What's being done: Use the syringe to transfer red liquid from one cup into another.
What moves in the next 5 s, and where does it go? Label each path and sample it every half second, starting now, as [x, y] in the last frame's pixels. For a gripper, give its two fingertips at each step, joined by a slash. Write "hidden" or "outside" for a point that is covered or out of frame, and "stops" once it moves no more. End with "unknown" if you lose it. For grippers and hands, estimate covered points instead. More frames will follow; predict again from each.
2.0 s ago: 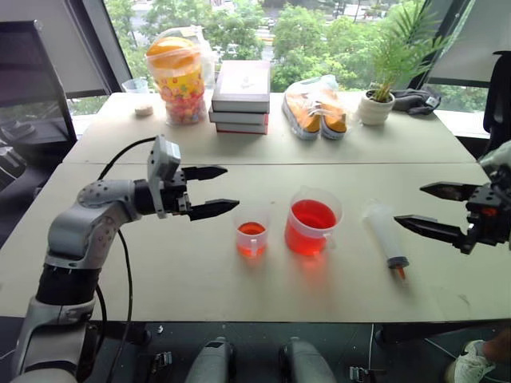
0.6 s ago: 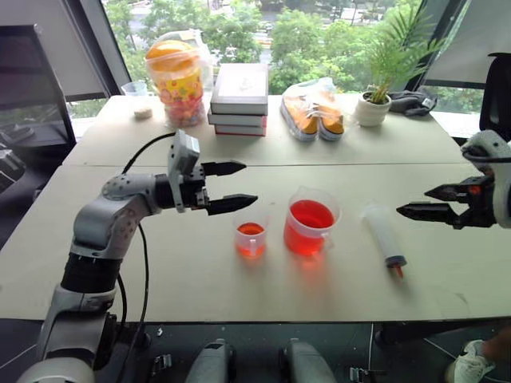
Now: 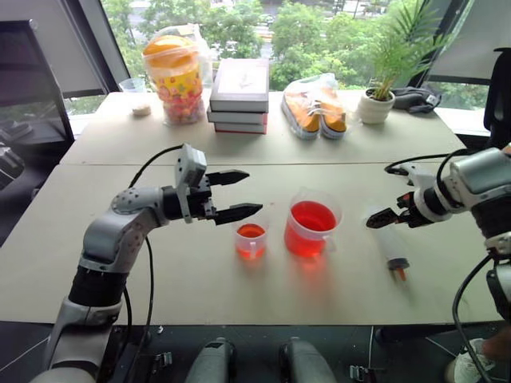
large clear plastic syringe: [386, 237] [390, 238] [385, 210] [351, 117] [321, 172] [318, 182] [321, 182] [323, 180] [325, 177] [327, 173] [326, 171]
left gripper: [250, 175]/[263, 206] [246, 176]/[261, 207] [246, 166]/[260, 197] [249, 149]/[260, 181] [273, 139]/[278, 174] [317, 140]/[314, 181] [340, 149]/[338, 184] [343, 149]/[343, 165] [347, 145]/[348, 149] [348, 135]/[350, 140] [348, 131]/[350, 136]
right gripper: [366, 224]/[381, 215] [369, 231]/[382, 218] [363, 206]/[379, 195] [332, 118]/[358, 109] [304, 170]/[330, 161] [303, 184]/[326, 173] [306, 184]/[329, 174] [306, 181]/[330, 172] stops

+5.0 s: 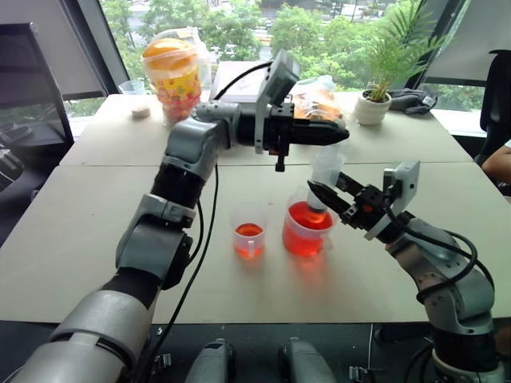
large clear plastic syringe: [326, 171] [325, 162] [321, 152] [277, 123] [248, 180] [252, 177] [248, 177] [250, 173] [253, 167] [267, 146] [328, 101]
left gripper: [348, 131]/[350, 136] [342, 113]/[347, 144] [266, 105]/[275, 139] [217, 112]/[231, 140] [226, 109]/[236, 138] [259, 118]/[262, 132] [259, 126]/[259, 131] [248, 124]/[252, 136] [236, 118]/[244, 140] [216, 127]/[226, 153] [225, 156]/[234, 188]
right gripper: [307, 180]/[331, 172] [307, 170]/[331, 162] [302, 161]/[327, 151] [257, 140]/[284, 128] [234, 192]/[255, 178] [238, 189]/[259, 176] [232, 188]/[253, 176] [234, 180]/[256, 168] [238, 170]/[259, 158] [251, 147]/[274, 136] [311, 97]/[336, 90]

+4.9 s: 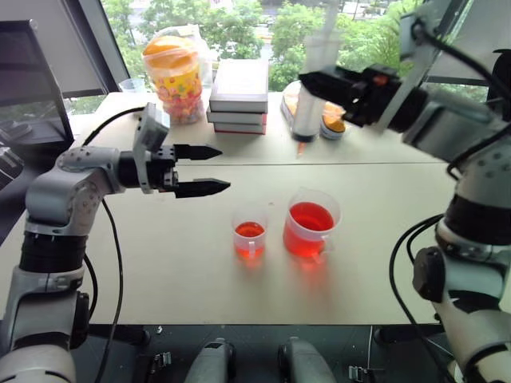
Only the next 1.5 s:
large clear plastic syringe: [315, 80] [380, 187] [389, 223] [391, 224]
left gripper: [223, 152]/[232, 184] [236, 171]/[244, 204] [238, 169]/[248, 203] [230, 173]/[239, 207]
right gripper: [298, 77]/[325, 70] [362, 178]/[378, 171] [370, 215]/[383, 206] [386, 197]/[410, 175]

